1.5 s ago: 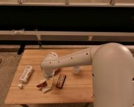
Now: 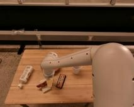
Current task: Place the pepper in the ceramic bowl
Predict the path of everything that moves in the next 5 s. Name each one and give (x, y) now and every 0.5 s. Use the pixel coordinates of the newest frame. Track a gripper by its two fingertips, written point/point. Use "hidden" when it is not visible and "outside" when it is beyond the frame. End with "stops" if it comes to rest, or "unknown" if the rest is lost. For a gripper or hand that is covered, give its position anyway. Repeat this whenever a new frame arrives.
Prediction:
dark red chili pepper: (44, 84) (44, 84) (44, 84) (44, 84) (44, 84) (44, 85) (44, 82) (45, 74) (49, 69) (50, 67) (50, 66)
robot's right gripper: (49, 87)/(44, 74) (49, 87)/(44, 74) (48, 87)/(43, 74) (47, 89)/(41, 77) (46, 91)/(40, 80) (44, 87)/(42, 84) (43, 83)/(43, 82) (46, 75)/(45, 74) (50, 68)/(50, 68) (51, 69)/(49, 66) (51, 71)/(46, 62)

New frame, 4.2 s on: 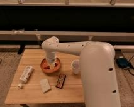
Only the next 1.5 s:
robot's right gripper: (50, 68)/(50, 67) (51, 70)/(48, 65) (52, 71)/(46, 61) (53, 68)/(48, 59)

